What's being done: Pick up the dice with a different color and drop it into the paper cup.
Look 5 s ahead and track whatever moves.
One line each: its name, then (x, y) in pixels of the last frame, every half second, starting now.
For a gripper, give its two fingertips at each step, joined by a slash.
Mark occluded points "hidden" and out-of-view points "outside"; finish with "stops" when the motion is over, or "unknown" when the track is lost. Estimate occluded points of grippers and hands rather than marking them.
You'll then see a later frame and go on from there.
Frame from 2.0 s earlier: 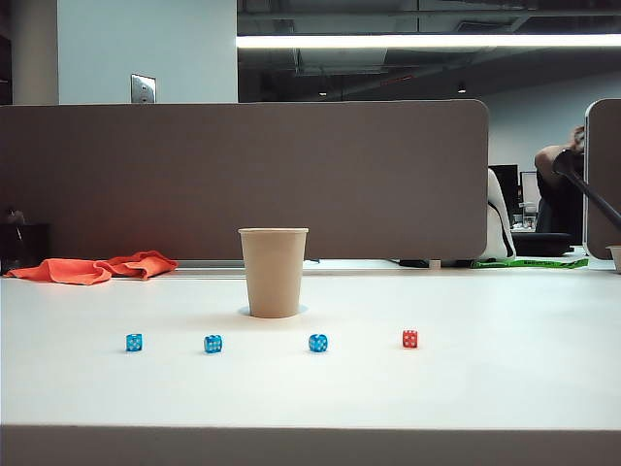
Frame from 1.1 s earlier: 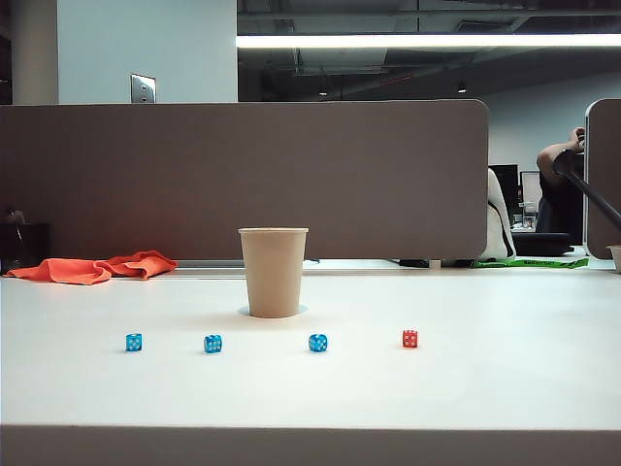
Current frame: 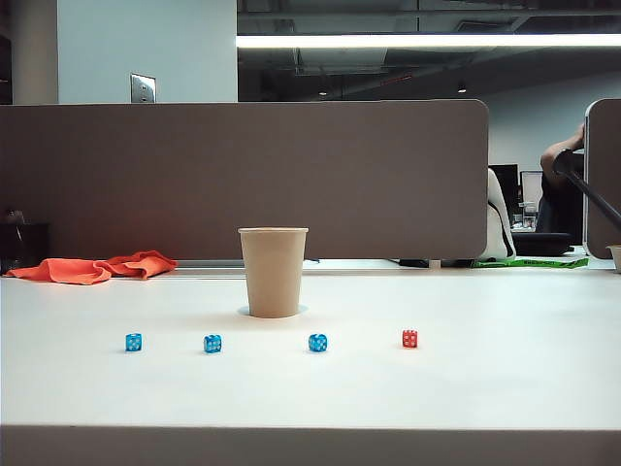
robot's left gripper: outside (16, 112)/(16, 112) (21, 114)/(21, 114) (31, 150)/(31, 150) (42, 139)/(42, 139) stops
robot's right gripper: outside (550, 129)/(550, 129) (473, 160)/(473, 160) (466, 150)/(467, 150) (431, 211)/(453, 209) (422, 271)/(444, 260) (419, 299)/(435, 275) (395, 316)/(413, 290) (389, 287)/(415, 274) (401, 299)/(426, 293) (402, 308)/(423, 302)

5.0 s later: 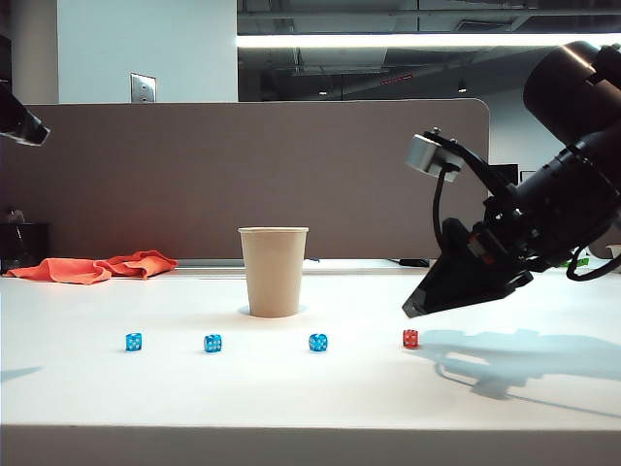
red die: (410, 339) (410, 339) (410, 339) hidden hidden hidden (413, 338) (413, 338) (386, 246) (360, 154) (298, 135)
robot's right gripper: (402, 309)/(424, 303) (408, 320)/(426, 308) (407, 327)/(423, 314) (402, 336)/(418, 322) (398, 345)/(414, 330) (401, 342)/(411, 332) (404, 340)/(409, 335) (405, 339)/(409, 336) (378, 252)/(383, 251) (355, 143)/(360, 144) (283, 126)/(289, 128)

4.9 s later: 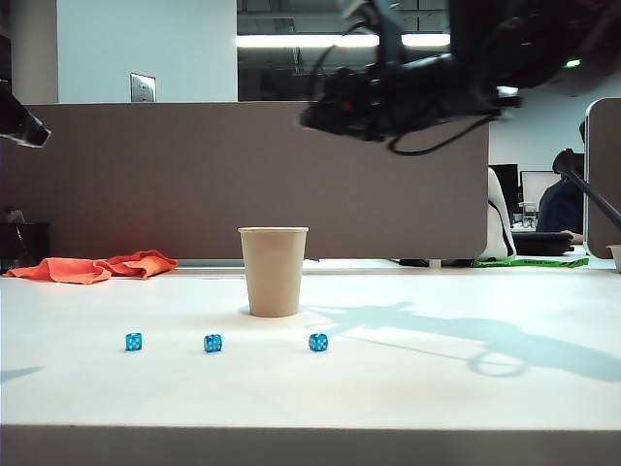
red die: (306, 123) (269, 180) hidden hidden hidden hidden hidden hidden hidden hidden hidden
robot's left gripper: (43, 139)/(43, 139) (43, 139)/(43, 139) (43, 139)/(43, 139) (43, 139)/(43, 139) (39, 140)/(39, 140) (55, 90)/(55, 90) (43, 55)/(43, 55) outside outside outside outside
robot's right gripper: (298, 120)/(304, 122) (262, 179)/(268, 180) (264, 180)/(277, 182) (268, 153)/(275, 154) (351, 114)/(351, 114) (454, 58)/(454, 58) (586, 88)/(587, 88) outside outside outside outside

